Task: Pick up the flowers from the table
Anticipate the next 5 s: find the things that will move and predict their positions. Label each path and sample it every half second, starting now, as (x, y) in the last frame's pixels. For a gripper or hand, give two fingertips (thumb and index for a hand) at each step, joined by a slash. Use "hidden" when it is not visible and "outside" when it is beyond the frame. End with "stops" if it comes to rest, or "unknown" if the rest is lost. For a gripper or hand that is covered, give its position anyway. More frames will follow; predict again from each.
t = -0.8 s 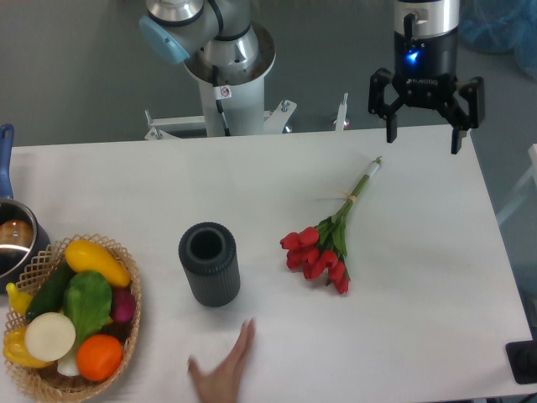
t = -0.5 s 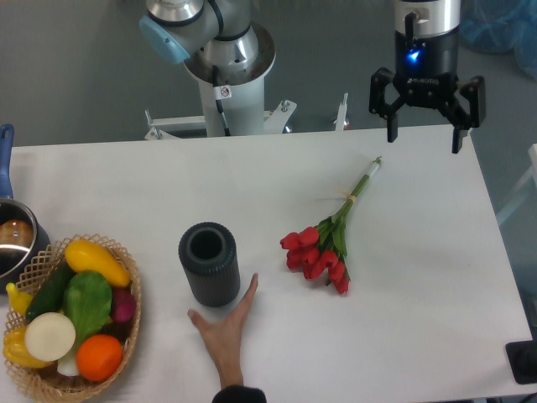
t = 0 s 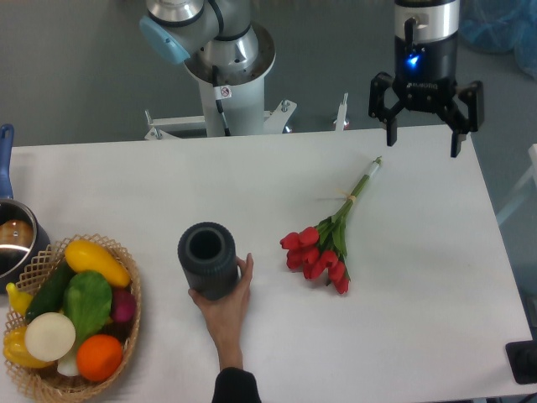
red tulip bouquet: (328, 236) (328, 236) (328, 236) (328, 236) (328, 236) (328, 236) (328, 236) (328, 236) (329, 236) (336, 237) (354, 235)
dark ribbed cylindrical vase: (209, 262) (208, 300) (208, 316) stops
human hand: (190, 292)/(249, 255) (190, 328)/(247, 292) outside outside outside outside outside outside outside outside outside
gripper: (453, 152)/(394, 141) (451, 161)/(396, 153) (436, 168)/(390, 154) (409, 187)/(370, 167) (391, 201)/(355, 178) (375, 211)/(340, 187) (366, 217)/(332, 193) (361, 217)/(333, 198) (353, 216)/(337, 205) (352, 212)/(347, 209) (370, 203)/(366, 200)

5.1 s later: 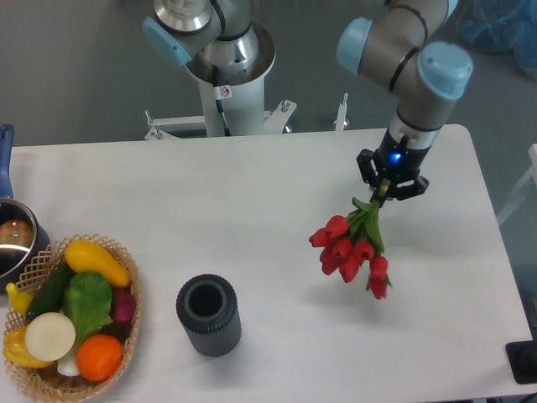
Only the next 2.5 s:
red tulip bouquet: (358, 234) (388, 235) (411, 229) (417, 205) (425, 193) (430, 191)
gripper: (378, 199)/(374, 197) (400, 208)/(394, 206) (402, 210)/(395, 208) (393, 200)/(385, 197) (398, 195)/(390, 192) (398, 195)/(391, 192)

